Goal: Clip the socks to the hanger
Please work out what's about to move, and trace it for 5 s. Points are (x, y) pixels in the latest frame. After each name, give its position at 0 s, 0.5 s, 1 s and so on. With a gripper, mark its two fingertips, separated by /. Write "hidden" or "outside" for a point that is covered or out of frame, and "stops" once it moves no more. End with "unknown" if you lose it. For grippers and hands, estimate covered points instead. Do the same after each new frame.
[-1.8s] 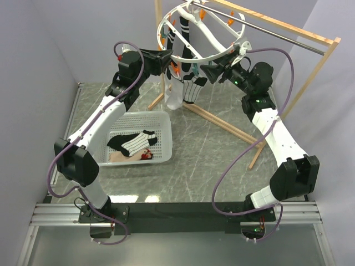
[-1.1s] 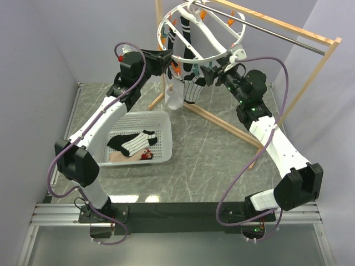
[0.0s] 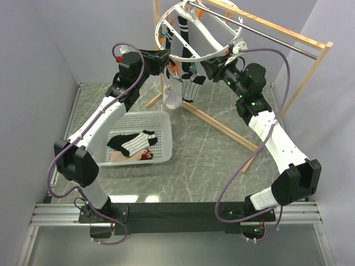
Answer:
robot's left gripper: (170, 54)/(170, 51) (168, 54)/(169, 51) (169, 54)/(169, 51) (169, 55)/(169, 52) (169, 59)/(170, 48) (153, 48)/(163, 37) (133, 116)/(149, 110) (135, 127)/(148, 121) (139, 129)/(150, 125) (141, 131)/(151, 130) (146, 133)/(152, 133)

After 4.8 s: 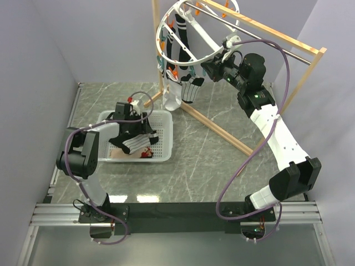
white striped sock with black toe and heel: (140, 142) (143, 143) (144, 143) (146, 142) (164, 119) (178, 108) (190, 98) (193, 96) (196, 95) (195, 101) (198, 98)
round white clip hanger: (197, 33) (197, 33) (197, 33) (197, 33) (197, 33) (197, 34) (194, 38) (196, 39) (197, 40) stops
robot's left gripper: (142, 132)/(152, 132) (147, 134)/(148, 134) (148, 135)/(153, 135) (152, 134)/(152, 134) (160, 107)/(160, 107) (171, 95)/(171, 95) (183, 85)/(183, 85) (189, 83)/(189, 83) (192, 81)/(192, 81) (194, 87)/(194, 87) (196, 84)/(196, 84)

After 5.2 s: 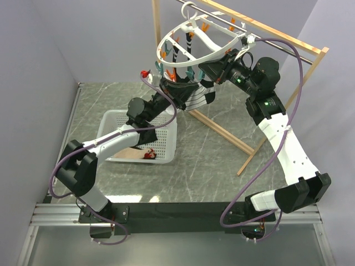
white striped sock with black toe and heel: (199, 97) (199, 96) (198, 94) (197, 93) (196, 93) (198, 90) (202, 89) (207, 88) (210, 84) (210, 86) (207, 87)
robot's left gripper: (198, 85)/(198, 85) (197, 84)/(197, 84) (195, 77)/(195, 77) (195, 76)/(195, 76) (194, 76)/(194, 76) (195, 78)/(195, 79) (185, 81)/(196, 88) (146, 95)/(162, 93) (125, 115)/(141, 109) (122, 118)/(139, 112) (125, 118)/(141, 113)
robot's right gripper: (200, 64)/(202, 63) (201, 63)/(202, 63) (200, 64)/(201, 63) (199, 65)/(201, 64) (196, 68)/(201, 64) (196, 69)/(206, 63) (204, 77)/(216, 72) (218, 96)/(235, 94) (221, 106)/(238, 106) (215, 107)/(232, 106) (201, 106)/(219, 103)

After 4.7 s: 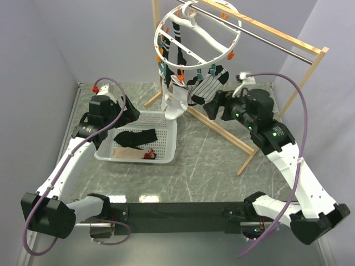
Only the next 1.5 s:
white striped sock with black toe and heel: (209, 86) (206, 88) (204, 88) (202, 89)
robot's right gripper: (205, 105)/(222, 103) (202, 105)/(221, 103) (203, 116)/(222, 114) (203, 114)/(221, 112)

